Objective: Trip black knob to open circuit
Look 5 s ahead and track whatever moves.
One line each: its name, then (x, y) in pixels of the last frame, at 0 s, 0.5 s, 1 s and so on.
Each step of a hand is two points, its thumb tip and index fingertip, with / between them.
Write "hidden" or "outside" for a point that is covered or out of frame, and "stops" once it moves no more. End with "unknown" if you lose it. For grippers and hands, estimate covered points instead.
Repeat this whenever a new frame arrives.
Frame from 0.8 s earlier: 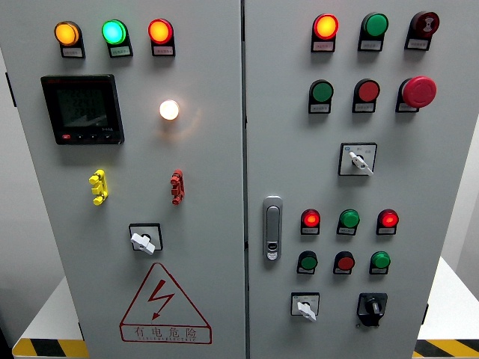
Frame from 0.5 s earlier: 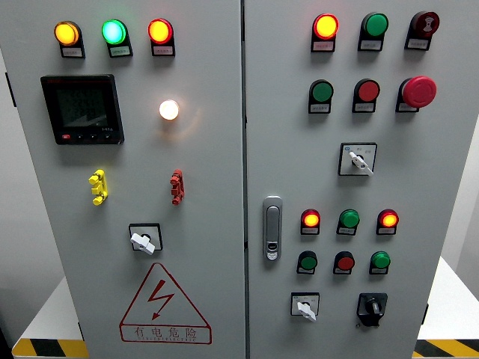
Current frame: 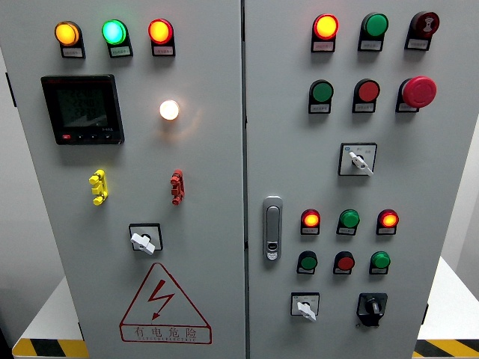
grey robot hand: outside outside outside outside outside outside outside (385, 358)/(401, 352) (376, 358)/(390, 337) (371, 357)/(385, 328) (366, 351)/(381, 321)

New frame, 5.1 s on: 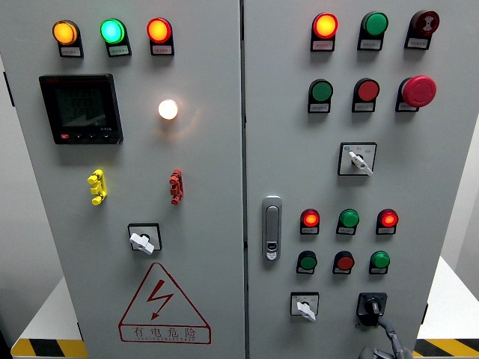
grey robot hand: (364, 350)/(380, 320) (364, 350)/(379, 321) (358, 352)/(375, 322) (352, 349)/(370, 321) (351, 349)/(369, 320) (356, 349)/(373, 320) (367, 349)/(380, 319) (381, 350)/(395, 322) (388, 354)/(407, 324) (403, 349)/(428, 328) (405, 346)/(428, 328)

